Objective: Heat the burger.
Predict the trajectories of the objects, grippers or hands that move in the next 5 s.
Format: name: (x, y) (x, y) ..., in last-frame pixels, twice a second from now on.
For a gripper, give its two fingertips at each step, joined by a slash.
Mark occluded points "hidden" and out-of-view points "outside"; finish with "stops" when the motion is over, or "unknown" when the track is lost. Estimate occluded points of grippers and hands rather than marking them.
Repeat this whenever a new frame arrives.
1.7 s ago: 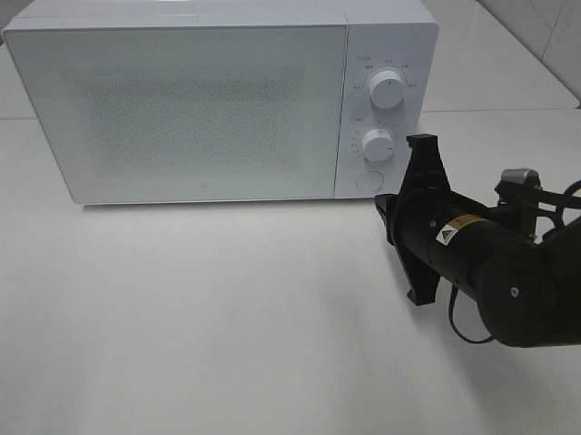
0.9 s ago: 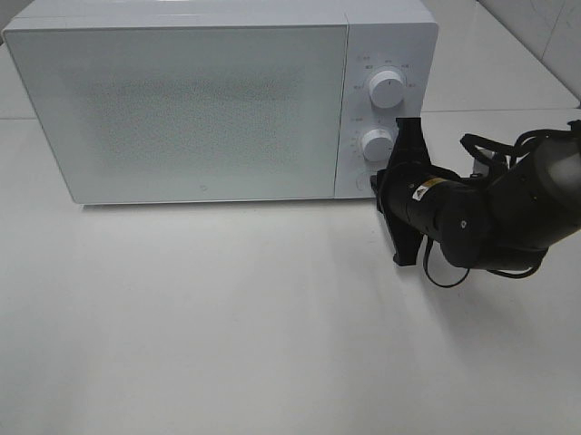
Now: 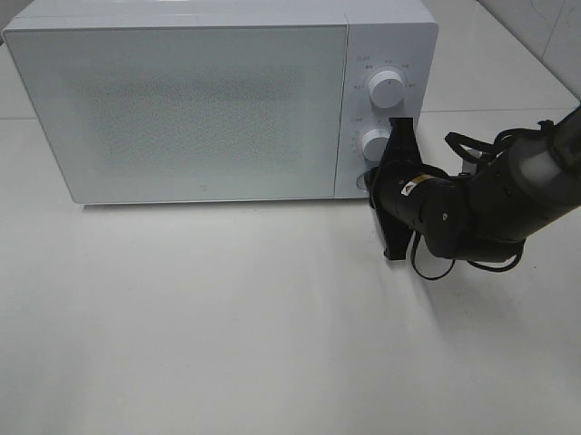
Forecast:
white microwave door: (189, 114) (178, 131) (167, 148) (142, 167) (103, 185) stops
right gripper: (367, 175)/(367, 180) (366, 176)/(366, 181) (365, 176)/(365, 182) (365, 177)/(365, 182) (366, 176)/(366, 181) (374, 171)/(374, 176) (387, 168)/(387, 174) (388, 165)/(389, 170) (376, 181)/(380, 183) (370, 198)/(375, 198) (395, 190)/(398, 193)

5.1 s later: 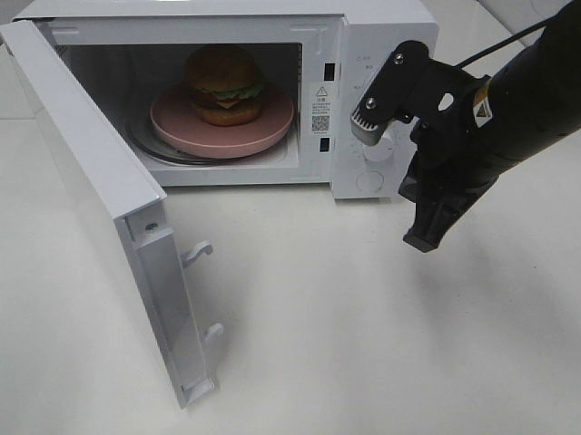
right gripper: (400, 188)/(403, 192) (425, 194)/(433, 205) (398, 155)/(407, 213) (344, 116)/(357, 194) (300, 108)/(310, 183) (274, 108)/(280, 179) (259, 110)/(261, 178) (252, 112)/(251, 175) (248, 115)/(248, 171) (247, 132)/(248, 158) (248, 145)/(249, 156)

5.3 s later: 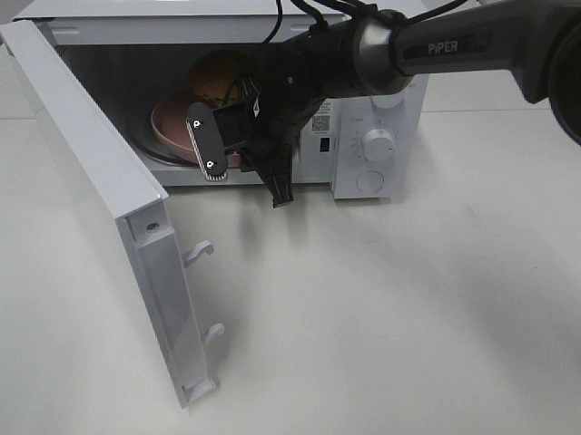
pink plate: (224, 126) (222, 140) (216, 137) (222, 151) (232, 154) (257, 162) (310, 171) (378, 183) (459, 182) (544, 173) (579, 180)
burger: (228, 92) (220, 104) (210, 101) (212, 115) (220, 114) (246, 118) (299, 122) (365, 129) (448, 123) (540, 119) (579, 133)
right gripper: (249, 150)/(251, 160) (252, 161)/(256, 171) (257, 158)/(261, 168) (271, 171)/(276, 181) (288, 174)/(293, 184) (321, 183)/(325, 193) (372, 205)/(378, 218) (433, 237)/(441, 253) (502, 250)/(511, 271) (551, 243)/(558, 267) outside

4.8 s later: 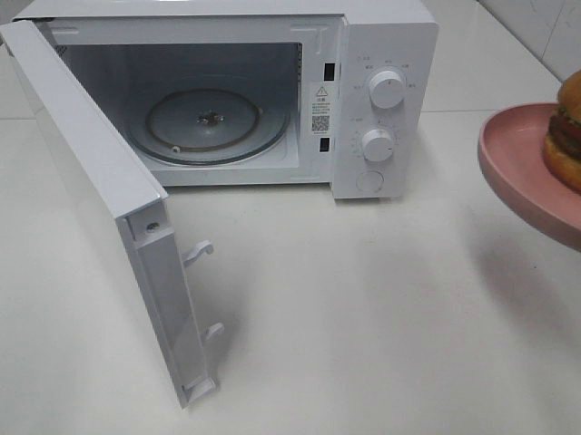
pink plate: (579, 180) (579, 179) hidden hidden hidden hidden hidden (579, 305) stops
right gripper: outside outside outside (579, 267)/(579, 282) (579, 281)/(579, 295) (579, 295)/(579, 308) (579, 291)/(579, 314) (579, 287)/(579, 319) (567, 254)/(556, 297) outside outside

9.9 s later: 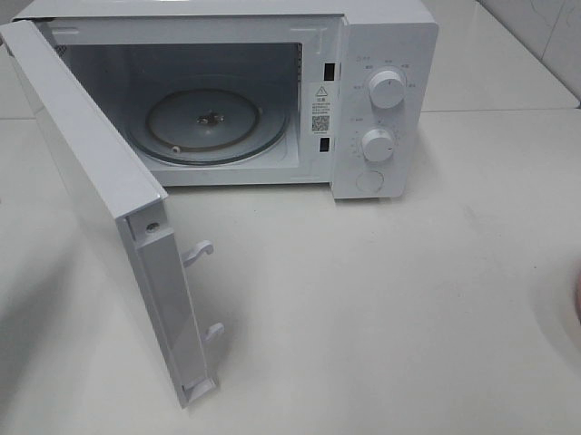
white microwave door: (99, 187) (131, 174) (168, 144) (186, 123) (187, 120) (188, 118) stops
left gripper: outside (93, 161)/(96, 168) (123, 146)/(126, 152) (172, 129)/(174, 135) (216, 120)/(219, 126) (259, 107)/(262, 113) (293, 99)/(297, 105) (308, 101)/(311, 105) (285, 148)/(288, 152) (262, 196)/(266, 199) (226, 225)/(230, 228)

